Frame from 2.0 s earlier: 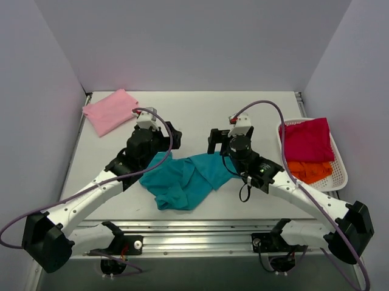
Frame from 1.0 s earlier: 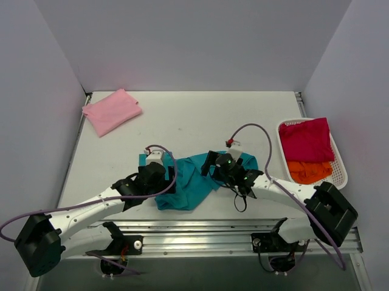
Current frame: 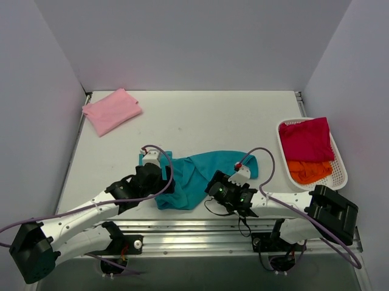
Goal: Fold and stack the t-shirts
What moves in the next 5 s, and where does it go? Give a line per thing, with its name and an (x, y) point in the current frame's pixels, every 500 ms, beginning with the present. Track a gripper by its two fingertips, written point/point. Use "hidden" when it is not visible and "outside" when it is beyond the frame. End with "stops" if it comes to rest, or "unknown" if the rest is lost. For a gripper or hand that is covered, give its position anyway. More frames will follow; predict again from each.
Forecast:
robot's left gripper: (155, 183)/(175, 183) (155, 184)/(174, 185) (155, 184)/(174, 185) (155, 184)/(174, 185) (155, 184)/(174, 185) (155, 185)/(174, 186) (172, 193)/(190, 199) (194, 199)/(213, 210) (178, 194)/(198, 203) (179, 193)/(201, 202) (177, 194)/(197, 202)
robot's right gripper: (209, 185)/(227, 193) (206, 183)/(217, 187) (215, 188)/(217, 188) (218, 189)/(219, 189) (222, 188)/(223, 189) (225, 189)/(225, 189) (228, 185)/(228, 185) (232, 187)/(232, 187) stops

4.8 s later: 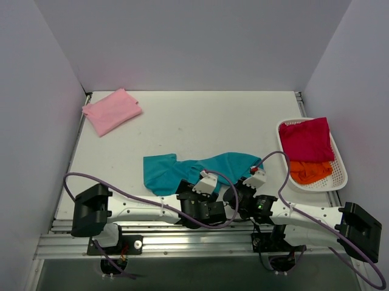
teal t-shirt: (198, 179) (198, 179) (198, 179) (197, 177) (197, 167) (199, 152) (194, 157) (191, 158) (194, 127) (234, 158) (218, 166)
robot's left gripper: (179, 194)/(200, 203) (174, 192)/(194, 199) (183, 194)/(184, 194) (171, 181)/(171, 181) (124, 147)/(124, 147) (94, 119)/(94, 119) (115, 110)/(115, 110) (139, 106)/(140, 106) (139, 94)/(139, 94) (106, 121)/(106, 121) (118, 106)/(118, 106)
robot's right gripper: (232, 187)/(232, 187) (232, 187)/(232, 187) (232, 188)/(232, 188) (225, 178)/(225, 178) (247, 135)/(247, 135) (286, 112)/(286, 112) (276, 107)/(276, 107) (261, 109)/(261, 109) (260, 85)/(260, 85) (320, 99)/(320, 99) (311, 70)/(311, 70)

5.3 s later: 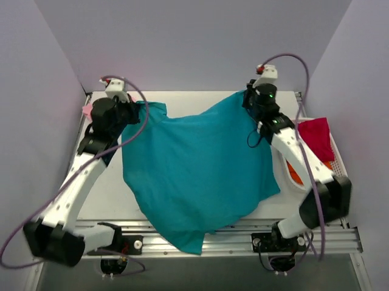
teal t-shirt: (198, 167) (195, 137) (194, 131) (194, 131) (194, 131) (194, 131) (194, 130) (193, 130) (192, 132) (190, 136) (188, 143)
robot's left gripper: (139, 105)/(139, 105) (153, 92)/(160, 91) (134, 73)/(151, 69) (125, 109)/(144, 102) (137, 165)/(155, 157) (152, 172)/(164, 167) (160, 166)/(160, 166) (156, 164)/(156, 164) (153, 164)/(153, 164) (150, 167)/(150, 167) (146, 178)/(146, 178)
robot's right gripper: (246, 92)/(246, 92) (234, 93)/(240, 95) (243, 84)/(260, 91) (245, 104)/(263, 115) (236, 145)/(253, 156) (238, 149)/(254, 160) (239, 149)/(254, 161) (247, 155)/(256, 163) (250, 158)/(250, 158) (252, 161)/(252, 161) (250, 166)/(250, 166)

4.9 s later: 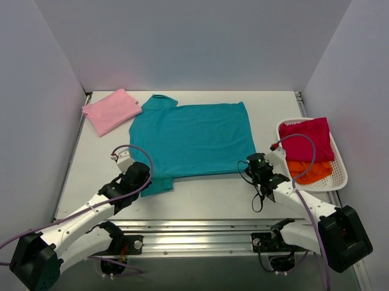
teal t-shirt: (188, 142) (187, 147) (187, 149) (187, 149) (187, 149) (187, 149) (186, 150) (185, 152) (184, 154) (185, 153) (185, 148)
robot's left gripper: (145, 178)/(145, 178) (143, 193)/(158, 187) (142, 196)/(158, 190) (144, 211)/(161, 207) (138, 210)/(155, 201) (142, 204)/(158, 195) (150, 206)/(164, 200) (164, 198)/(164, 198) (155, 205)/(155, 205) (146, 194)/(146, 194) (146, 174)/(146, 174)
robot's right gripper: (250, 166)/(250, 166) (248, 175)/(248, 175) (247, 176)/(247, 176) (247, 176)/(247, 176) (247, 176)/(247, 176) (245, 176)/(245, 176) (244, 177)/(244, 177) (244, 178)/(244, 178) (245, 177)/(245, 177) (246, 171)/(246, 171) (243, 163)/(243, 163)

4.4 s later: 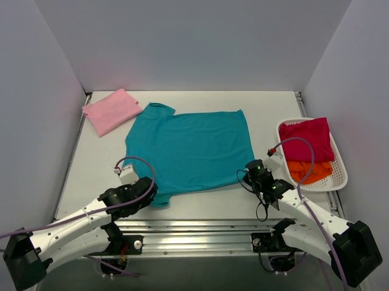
teal t-shirt: (185, 154) (185, 149) (186, 144) (188, 139) stops
robot's left gripper: (147, 198)/(147, 198) (145, 175)/(145, 175) (150, 162)/(150, 162) (137, 142)/(151, 132) (118, 119)/(133, 107) (133, 117)/(146, 107) (139, 93)/(152, 84) (153, 105)/(166, 98) (153, 103)/(166, 95) (157, 100)/(161, 97) (158, 99)/(158, 99)
robot's right gripper: (246, 173)/(246, 173) (243, 164)/(243, 164) (245, 152)/(245, 152) (231, 131)/(246, 142) (242, 113)/(257, 126) (224, 108)/(238, 118) (236, 98)/(248, 109) (235, 105)/(247, 117) (236, 105)/(247, 116) stops

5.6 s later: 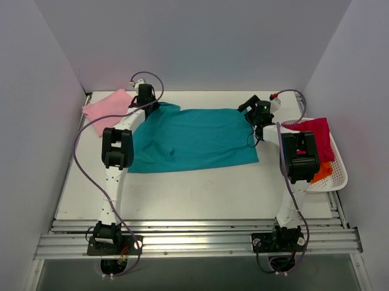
robot's left gripper: (157, 104)/(157, 103) (149, 89)/(163, 81) (152, 99)/(165, 92) (155, 100)/(162, 96) (160, 99)/(160, 99) stops
robot's right gripper: (241, 106)/(251, 117) (241, 103)/(252, 115) (243, 108)/(253, 119) (246, 108)/(256, 119) (245, 108)/(255, 119) (241, 100)/(250, 110) (235, 103)/(239, 106) (237, 107)/(237, 107) (244, 109)/(244, 109) (241, 102)/(250, 110) (241, 105)/(246, 110)

